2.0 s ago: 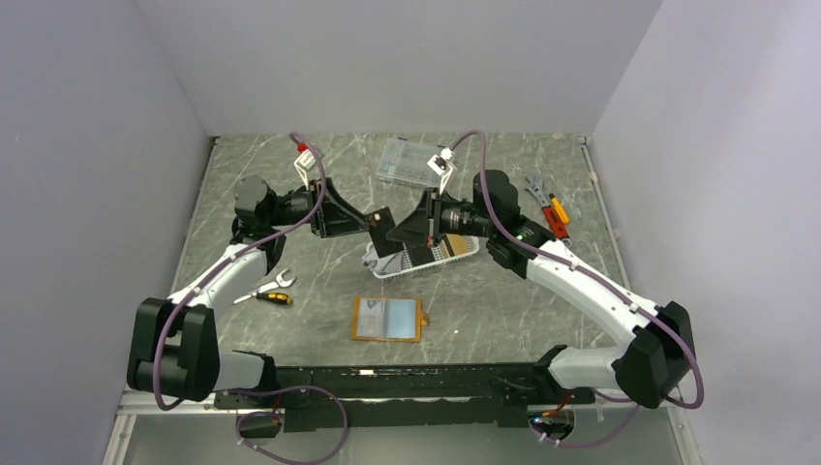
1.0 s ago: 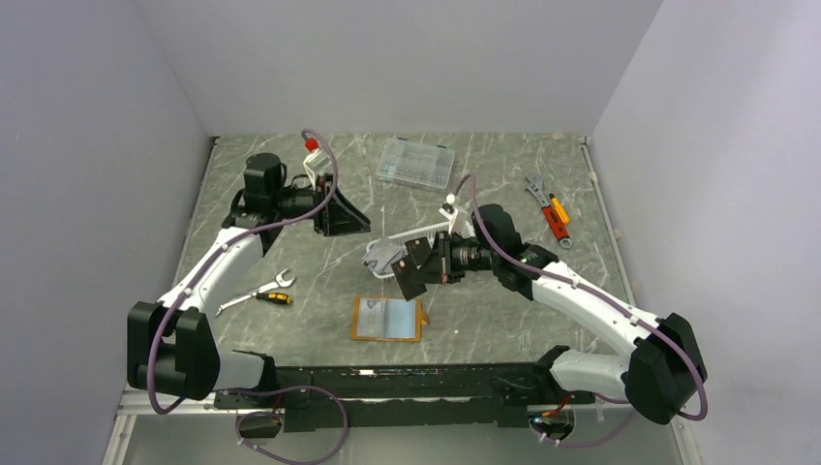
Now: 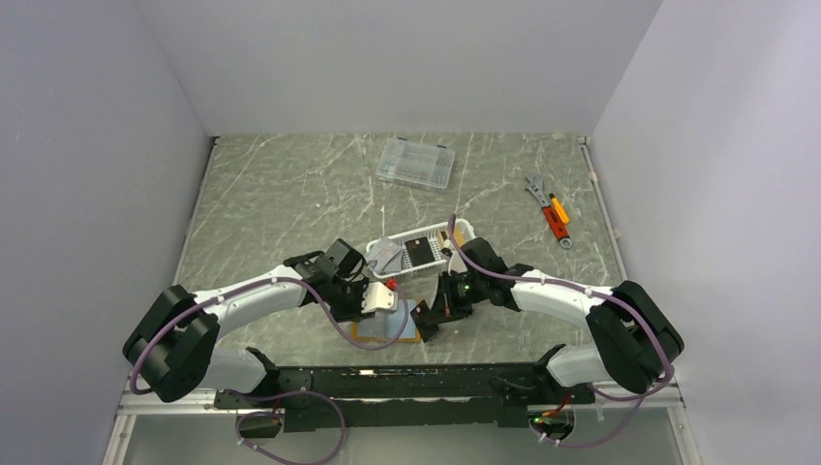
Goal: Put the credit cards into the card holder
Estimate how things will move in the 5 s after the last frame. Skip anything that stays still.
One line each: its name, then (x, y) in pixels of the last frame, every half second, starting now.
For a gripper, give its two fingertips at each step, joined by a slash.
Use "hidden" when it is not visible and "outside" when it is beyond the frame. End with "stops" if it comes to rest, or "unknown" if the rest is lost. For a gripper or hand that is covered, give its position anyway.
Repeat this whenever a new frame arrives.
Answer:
black credit card: (425, 320) (425, 321) (426, 324) (427, 325) (427, 326) (428, 322) (428, 319) (424, 317) (420, 317) (415, 314) (408, 310)
robot's right gripper: (427, 321)/(428, 321) (429, 324)/(430, 324) (427, 324)/(427, 324) (430, 326)/(430, 326) (431, 327)/(431, 328) (427, 322)/(428, 322) (430, 321)/(430, 321) (429, 324)/(429, 324) (422, 317)/(422, 317) (402, 313)/(403, 313) (396, 315)/(396, 315)

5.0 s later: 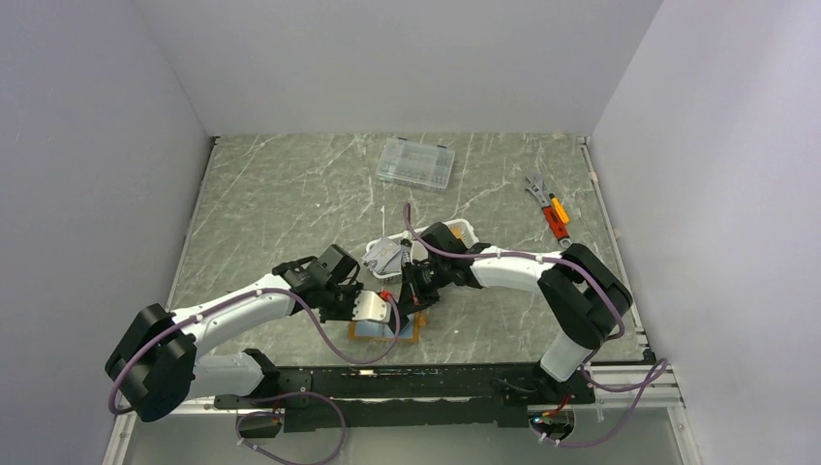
black credit card: (408, 310) (408, 311) (408, 313) (402, 313) (398, 314) (397, 314) (396, 315) (396, 317) (393, 319) hidden hidden
robot's left gripper: (348, 310)/(348, 315) (357, 303)/(356, 307) (356, 307)/(355, 312) (359, 313)/(358, 316) (362, 321)/(361, 324) (364, 328)/(363, 331) stops
robot's right gripper: (396, 315)/(396, 315) (402, 324)/(402, 324) (399, 320)/(400, 321) (400, 321)/(401, 321) (400, 319)/(401, 319) (400, 320)/(400, 320) (394, 323)/(395, 324) (403, 319)/(412, 320) (392, 320)/(395, 320) (399, 319)/(400, 319) (392, 330)/(393, 330)

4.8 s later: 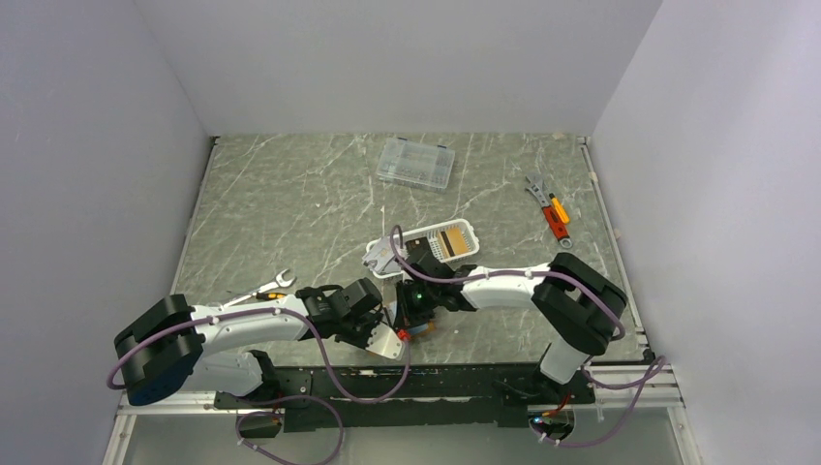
robot's left gripper: (364, 329)/(363, 331) (360, 325)/(359, 327) (364, 296)/(363, 300) (395, 253)/(397, 276) (392, 215)/(405, 242) (351, 191)/(368, 213) (346, 196)/(362, 217) stops
robot's right gripper: (394, 329)/(394, 329) (401, 319)/(407, 318) (436, 221)/(451, 222) (446, 240)/(467, 240) (443, 240)/(469, 237) (436, 244)/(460, 238) (438, 244)/(457, 239) (439, 244)/(453, 240) (440, 242)/(445, 241) (433, 245)/(453, 240) (441, 240)/(461, 236)

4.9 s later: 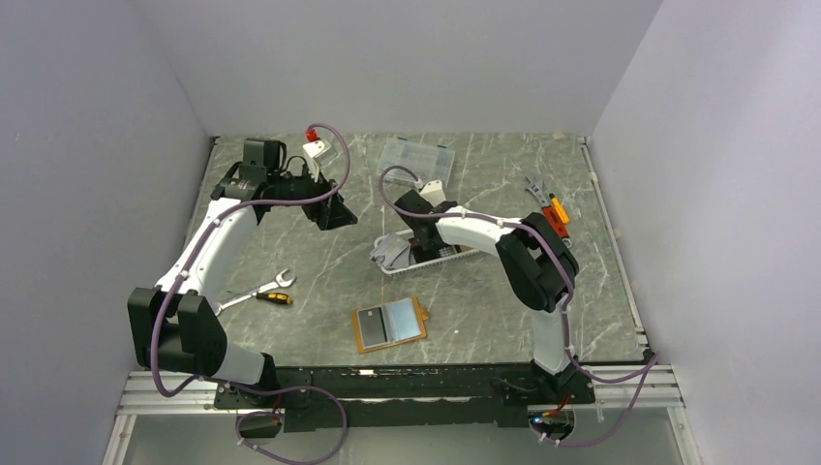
robot's left gripper: (343, 200)/(357, 219) (343, 199)/(356, 218) (342, 202)/(355, 220) (341, 203)/(354, 221) (341, 204)/(353, 221) (342, 205)/(353, 222) (343, 206)/(353, 223) (344, 208)/(353, 225) (344, 209)/(353, 225) (350, 215)/(357, 230) (409, 241)/(411, 261)
robot's right gripper: (440, 241)/(460, 237) (443, 236)/(461, 233) (446, 233)/(468, 229) (449, 237)/(472, 234) (449, 239)/(467, 237) (453, 236)/(465, 235) (452, 236)/(460, 236) (458, 237)/(463, 237) (468, 234)/(472, 234) (458, 232)/(479, 229) (464, 234)/(480, 232)

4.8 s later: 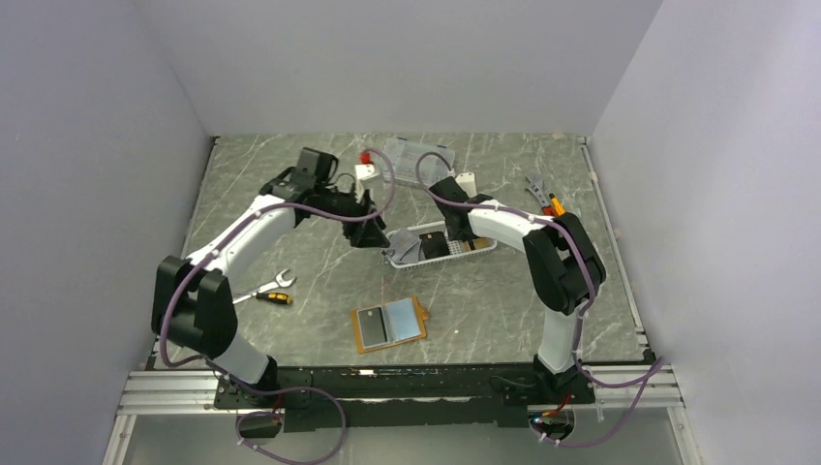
robot's left gripper: (386, 227)/(390, 244) (426, 251)/(425, 274) (431, 248)/(430, 272) (430, 254)/(429, 267) (428, 258)/(428, 266) (426, 260)/(426, 266) stops
robot's right gripper: (464, 234)/(480, 232) (465, 234)/(477, 233) (464, 233)/(476, 233) (464, 233)/(477, 233) (462, 235)/(481, 234) (468, 237)/(483, 236) (473, 233)/(482, 232) (478, 230)/(485, 229) (485, 227)/(490, 227) (489, 236)/(498, 236) (490, 237)/(491, 237)

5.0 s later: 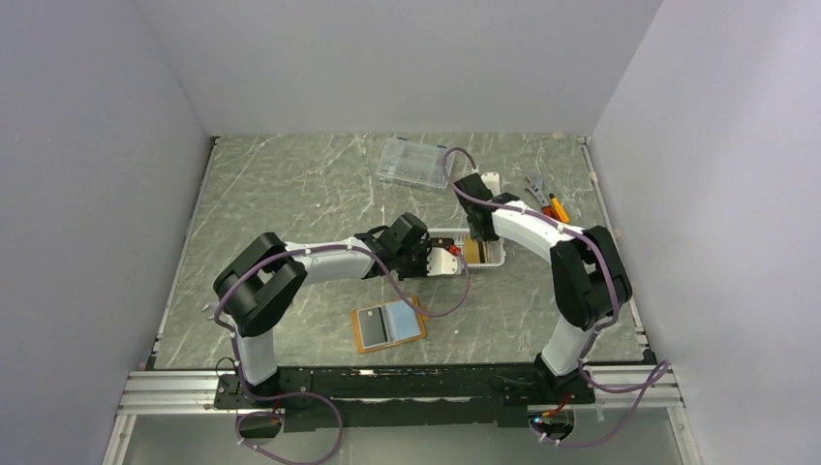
gold credit card: (475, 250) (473, 249) (464, 234) (453, 220) (442, 217) (447, 222) (450, 227) (450, 230) (449, 227) (448, 225) (446, 220)
robot's left gripper: (424, 265)/(423, 269) (425, 257)/(425, 278) (424, 209)/(432, 248) (400, 204)/(408, 232) (434, 215)/(434, 230) (449, 227)/(449, 227) (446, 225)/(445, 227) (437, 215)/(435, 222) (444, 230)/(442, 239) (439, 232)/(439, 234) (430, 224)/(430, 224)
robot's right gripper: (490, 236)/(491, 236) (493, 224)/(493, 224) (486, 211)/(487, 211) (453, 204)/(454, 204) (441, 204)/(442, 204) (449, 212)/(455, 212) (447, 218)/(448, 218) stops

